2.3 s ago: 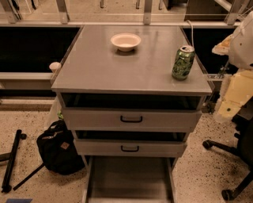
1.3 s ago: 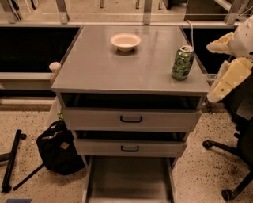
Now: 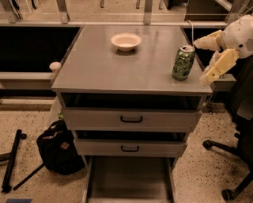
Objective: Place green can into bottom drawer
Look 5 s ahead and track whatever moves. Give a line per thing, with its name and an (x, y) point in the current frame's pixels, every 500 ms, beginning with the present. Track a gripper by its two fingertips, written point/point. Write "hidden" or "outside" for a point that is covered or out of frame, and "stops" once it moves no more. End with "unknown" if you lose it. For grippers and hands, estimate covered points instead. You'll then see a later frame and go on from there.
green can: (183, 63) (183, 63) (183, 63) (183, 63) (183, 62) (182, 62) (179, 62) stops
robot gripper: (202, 82)/(195, 43) (196, 78)/(190, 43) (194, 74)/(188, 42) (189, 71)/(188, 41) (184, 70)/(187, 42) (180, 71)/(185, 43) (176, 73)/(180, 49) (174, 73)/(178, 50) (172, 73)/(177, 52) (171, 72)/(176, 53) (172, 71)/(176, 54)

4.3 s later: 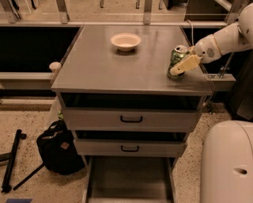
green can: (178, 62) (178, 62) (177, 62) (177, 62) (197, 62) (223, 67) (227, 77) (225, 87) (223, 96) (222, 114) (210, 158)
robot gripper: (171, 73)/(176, 53) (172, 71)/(176, 54) (172, 70)/(176, 55) (173, 69)/(176, 56) (191, 72)/(195, 54) (215, 78)/(219, 56) (219, 89)/(222, 66) (218, 98)/(220, 74) (216, 108)/(219, 83) (213, 127)/(218, 103) (202, 169)/(208, 149)

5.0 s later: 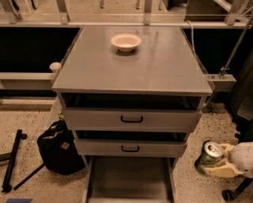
green can: (210, 158) (202, 171) (193, 171) (184, 166) (175, 160) (172, 160) (172, 166) (171, 170) (169, 174) (165, 181) (159, 180)
robot gripper: (202, 169)/(208, 149) (195, 181)/(201, 162) (187, 180)/(192, 163) (177, 173)/(182, 158) (168, 167)/(172, 154) (164, 165)/(169, 154) (165, 171)/(170, 160) (164, 174)/(170, 164) (162, 178)/(167, 168) (158, 185)/(163, 175) (152, 183)/(158, 174)

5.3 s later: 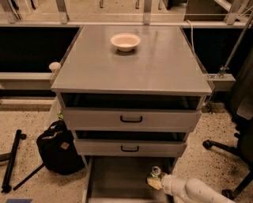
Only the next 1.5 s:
green can: (154, 176) (151, 179) stops
robot gripper: (147, 180)/(153, 171) (144, 183)/(150, 174) stops

